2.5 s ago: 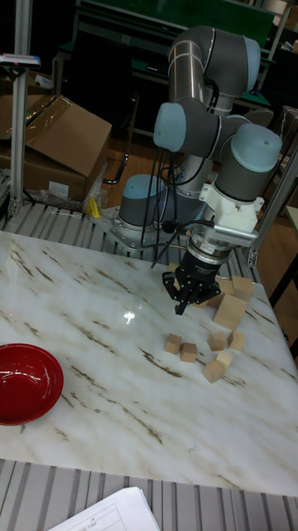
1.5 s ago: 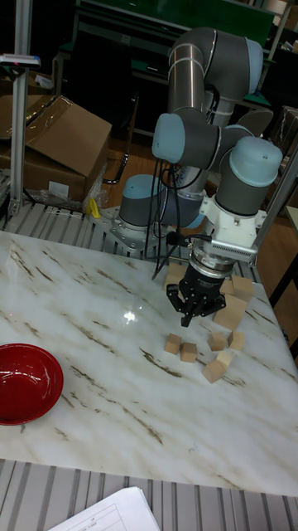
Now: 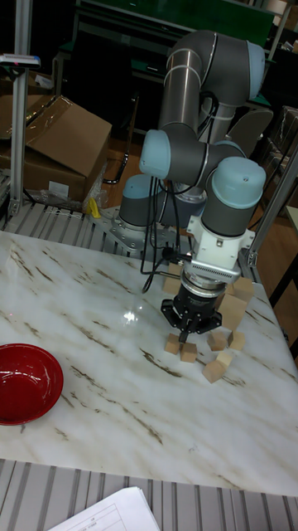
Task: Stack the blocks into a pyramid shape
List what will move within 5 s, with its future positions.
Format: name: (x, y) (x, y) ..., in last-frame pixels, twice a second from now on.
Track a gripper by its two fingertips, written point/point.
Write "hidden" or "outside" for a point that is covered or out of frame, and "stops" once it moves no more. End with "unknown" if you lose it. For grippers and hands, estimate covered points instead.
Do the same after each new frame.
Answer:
black two-finger gripper: (180, 342)/(184, 342) (178, 342)/(182, 343) (176, 342)/(180, 343) (174, 342)/(178, 343) (170, 341)/(183, 344) (164, 339)/(188, 344) (160, 340)/(191, 346) (161, 343)/(188, 349) (165, 344)/(187, 349) (168, 345)/(185, 349) (167, 346)/(184, 350)

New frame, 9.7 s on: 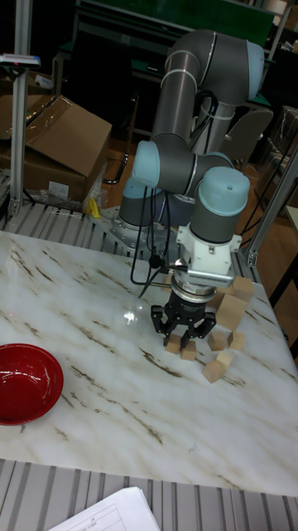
black two-finger gripper: (165, 345)/(183, 348) (165, 345)/(183, 348) (165, 345)/(182, 348) (164, 345)/(181, 347) (162, 345)/(178, 346) (163, 347)/(178, 345) (167, 349)/(179, 344) (170, 351)/(180, 342) (171, 352)/(178, 341) (172, 352)/(177, 341) (175, 353)/(179, 341)

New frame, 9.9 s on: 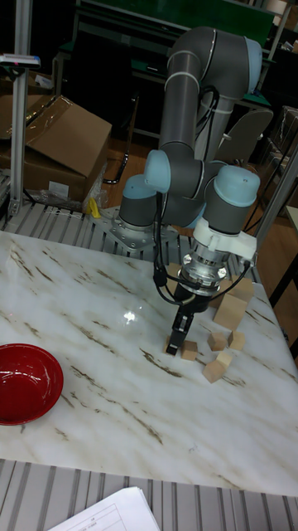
small wooden cube: (171, 345) (170, 347) (167, 345) (165, 343) (162, 342) (159, 343) (157, 343) (151, 340) (145, 337) (142, 336) (139, 335)
black two-finger gripper: (171, 353)/(173, 344) (170, 354)/(172, 345) (167, 352)/(170, 343) (164, 349)/(167, 341) (162, 348)/(164, 339) (159, 349)/(162, 340) (157, 350)/(160, 341) (151, 347)/(154, 338) (145, 344)/(147, 335) (141, 342)/(144, 334) (139, 341)/(141, 333)

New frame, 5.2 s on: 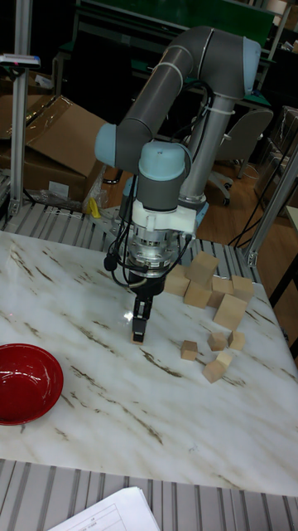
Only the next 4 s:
small wooden cube: (138, 335) (135, 333) (133, 333) (131, 332) (121, 327) (108, 321) (104, 320) (101, 320) (99, 320)
black two-finger gripper: (138, 341)/(140, 333) (134, 340)/(137, 332) (131, 339)/(135, 331) (129, 338)/(133, 330) (119, 333)/(123, 325) (107, 327)/(110, 319) (103, 326)/(106, 318) (101, 326)/(104, 318) (99, 326)/(101, 317)

